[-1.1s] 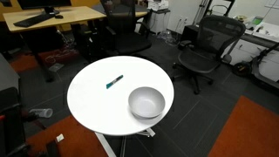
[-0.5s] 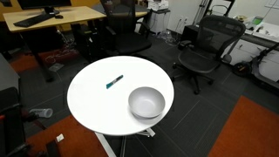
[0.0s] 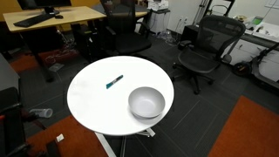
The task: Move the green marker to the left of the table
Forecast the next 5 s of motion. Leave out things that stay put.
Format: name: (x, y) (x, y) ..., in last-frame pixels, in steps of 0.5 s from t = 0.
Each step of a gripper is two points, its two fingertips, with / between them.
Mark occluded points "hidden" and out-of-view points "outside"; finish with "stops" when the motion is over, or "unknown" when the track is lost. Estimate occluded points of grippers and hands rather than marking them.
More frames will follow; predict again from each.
gripper: (34, 7)/(32, 8) (66, 21)/(61, 20) (87, 38)/(78, 34) (99, 53)/(88, 48) (108, 61)/(97, 56) (114, 70)/(103, 64) (117, 75)/(107, 69) (118, 80)/(108, 73) (119, 82)/(110, 75) (118, 83)/(111, 78) (117, 81)/(115, 80)

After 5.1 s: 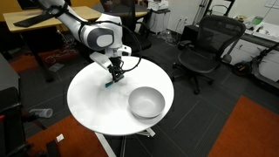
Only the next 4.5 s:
green marker: (114, 81) (114, 74) (108, 63) (101, 59) (99, 61) (99, 64) (102, 67) (105, 69) stops
gripper: (117, 81)/(115, 80) (117, 75)/(115, 74) (111, 61)/(108, 60) (102, 59)/(99, 58) (101, 61)/(98, 61) (101, 64)/(98, 64) (104, 64)/(98, 64) (109, 60)/(96, 59) (110, 47)/(96, 47) (107, 37)/(92, 37)

